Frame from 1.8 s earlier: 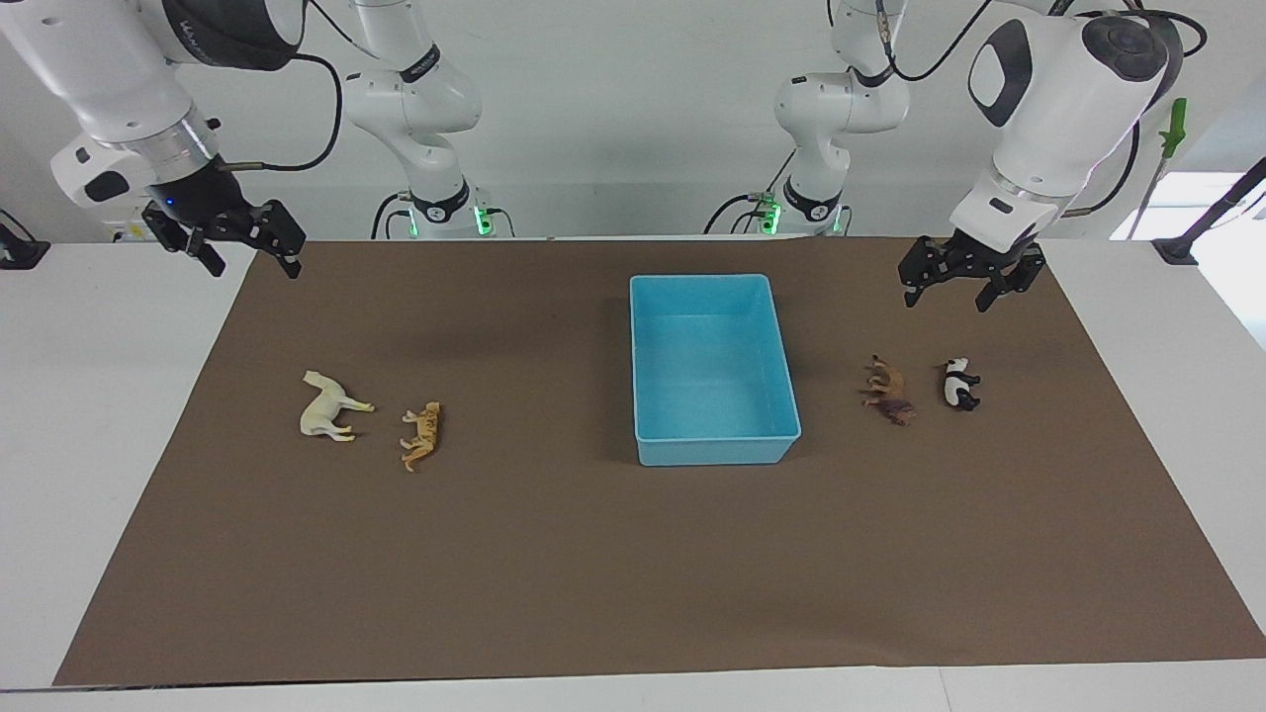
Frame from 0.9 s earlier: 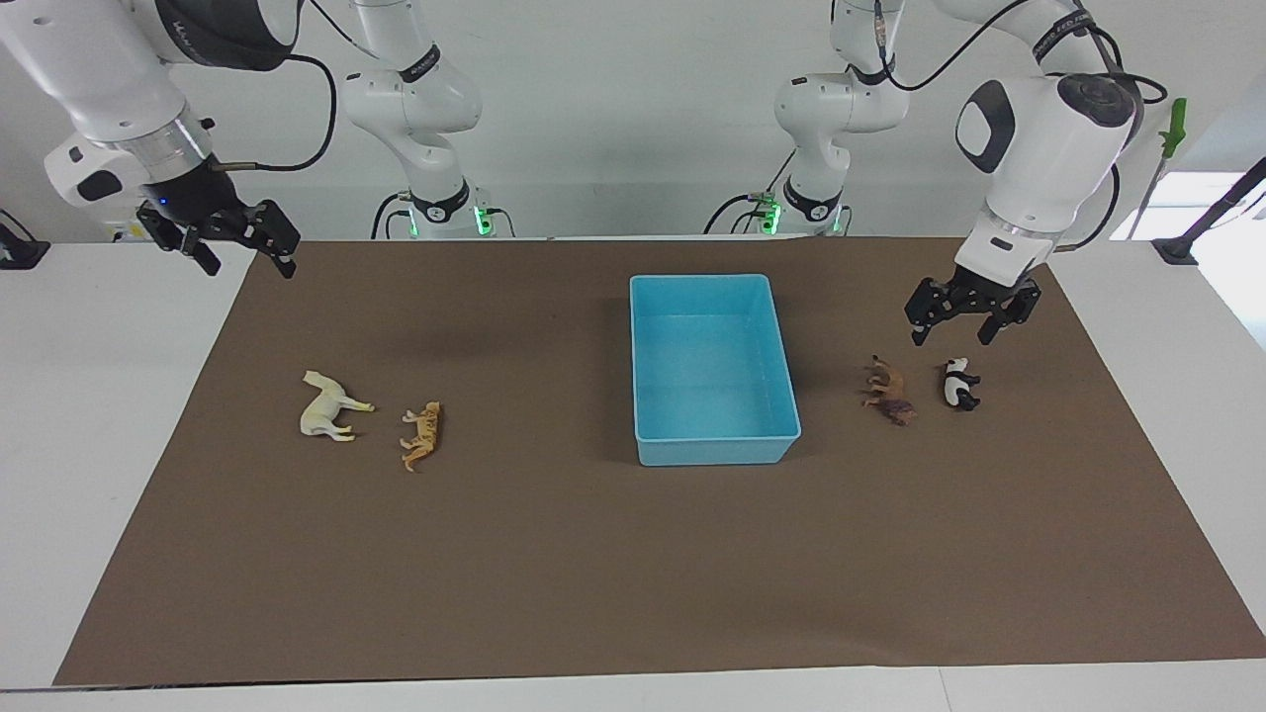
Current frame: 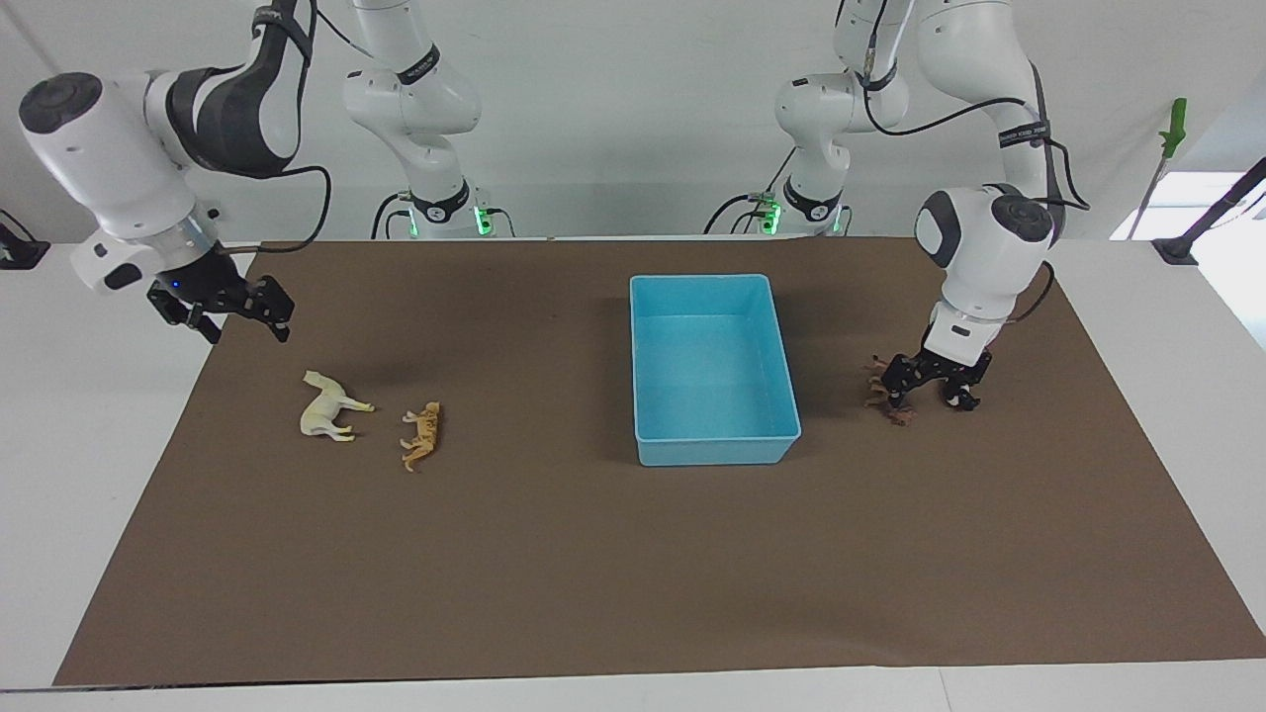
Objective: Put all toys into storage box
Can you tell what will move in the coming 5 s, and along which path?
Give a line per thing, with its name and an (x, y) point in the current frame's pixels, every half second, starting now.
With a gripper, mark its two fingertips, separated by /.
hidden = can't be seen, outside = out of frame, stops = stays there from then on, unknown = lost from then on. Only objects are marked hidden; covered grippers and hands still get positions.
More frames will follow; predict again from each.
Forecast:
cream llama toy: (328, 407) (328, 407) (328, 407) (328, 407) (328, 407) (328, 407) (328, 407) (305, 417) (273, 419) (314, 427) (438, 414)
brown lion toy: (888, 392) (888, 392) (888, 392) (893, 390) (903, 384) (784, 371) (741, 372) (719, 401) stops
robot's left gripper: (897, 406)/(946, 397) (888, 413)/(932, 400) (877, 418)/(918, 405) (890, 417)/(909, 411) (898, 412)/(917, 404) (785, 396)/(803, 385) (731, 405)/(750, 393) (731, 405)/(769, 381) (791, 391)/(836, 373) (873, 375)/(926, 368) (930, 368)/(984, 361)
robot's right gripper: (221, 344)/(284, 341) (255, 392)/(315, 365) (291, 386)/(339, 354) (297, 381)/(342, 350) (294, 390)/(339, 360) (296, 398)/(339, 371) (302, 397)/(339, 373) (301, 393)/(315, 385) (263, 385)/(280, 378) (332, 391)/(350, 387) (526, 370)/(544, 369)

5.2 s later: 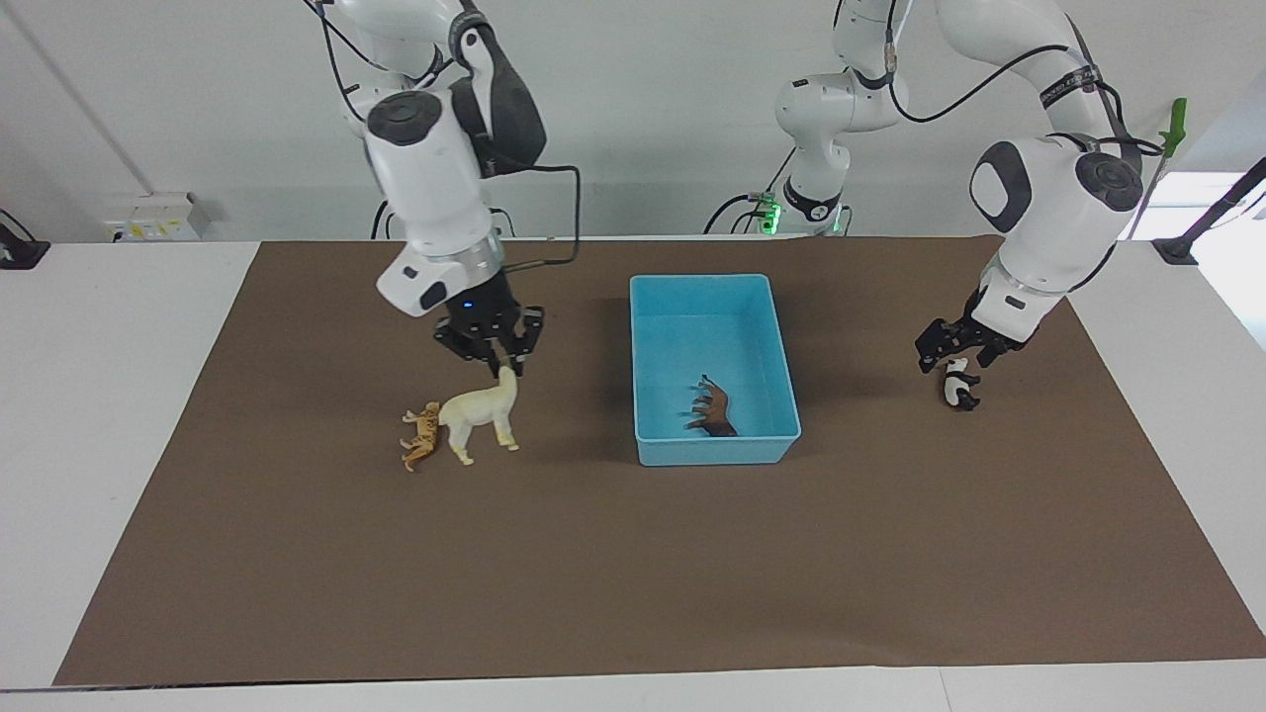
cream llama toy: (483, 409) (645, 372) (692, 374) stops
black and white panda toy: (959, 386) (959, 386) (959, 386) (959, 386) (959, 386) (961, 386) (964, 386) (971, 383) (774, 342) (724, 348) (730, 330)
robot's left gripper: (941, 372)/(992, 363) (935, 372)/(985, 364) (943, 369)/(991, 362) (937, 367)/(984, 362) (931, 369)/(974, 365) (928, 369)/(968, 366) (941, 371)/(958, 370) (908, 358)/(927, 356) (725, 325)/(743, 319) (697, 331)/(734, 319) (748, 323)/(798, 308)
robot's right gripper: (594, 357)/(612, 356) (685, 328)/(701, 328) (661, 312)/(701, 314) (479, 368)/(547, 370) (390, 419)/(455, 411) (390, 432)/(449, 424) (390, 428)/(446, 420) (386, 431)/(442, 422) (389, 432)/(444, 423) (406, 433)/(435, 429) (400, 430)/(417, 427)

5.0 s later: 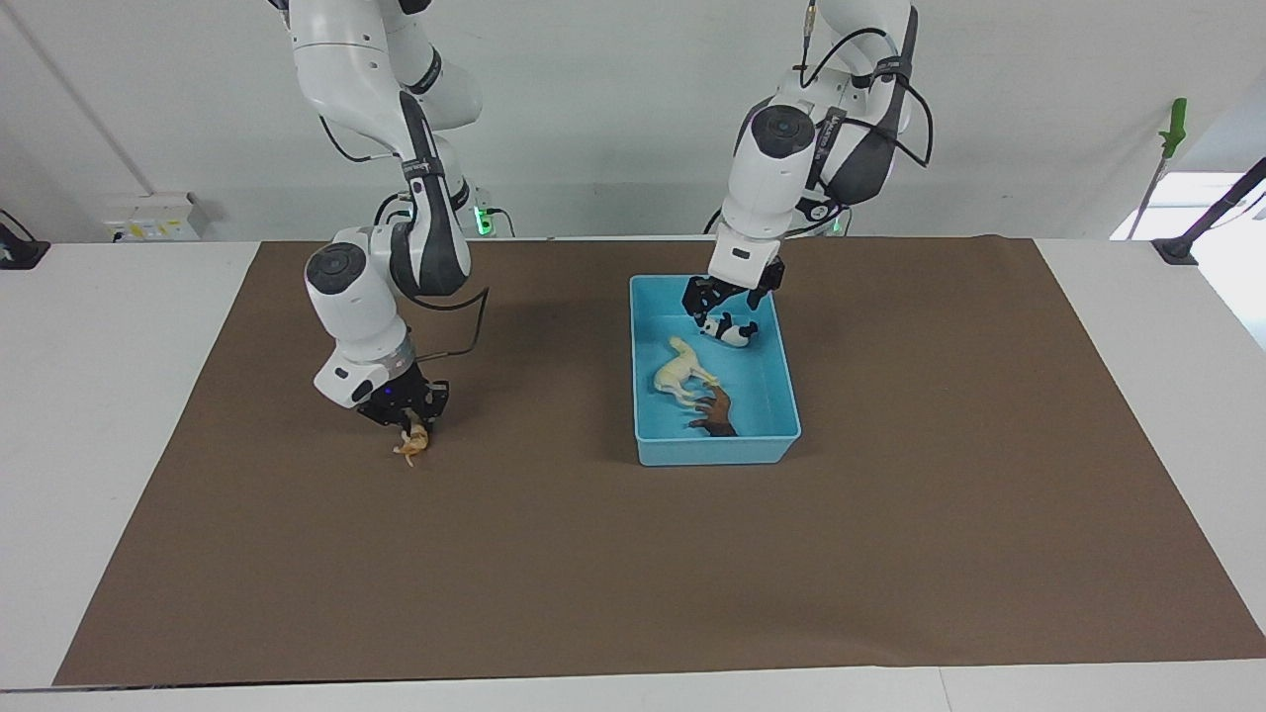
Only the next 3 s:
orange tiger toy: (413, 437) (488, 396) (691, 327) (710, 348) (720, 360) stops
robot's left gripper: (742, 323)/(792, 308) (890, 279)/(949, 271) (904, 278)/(965, 272) stops
robot's right gripper: (402, 431)/(419, 428) (497, 387)/(515, 385) (682, 324)/(707, 322) (618, 332)/(679, 332) (433, 325)/(499, 331) (276, 303)/(345, 305) (258, 298)/(327, 300)

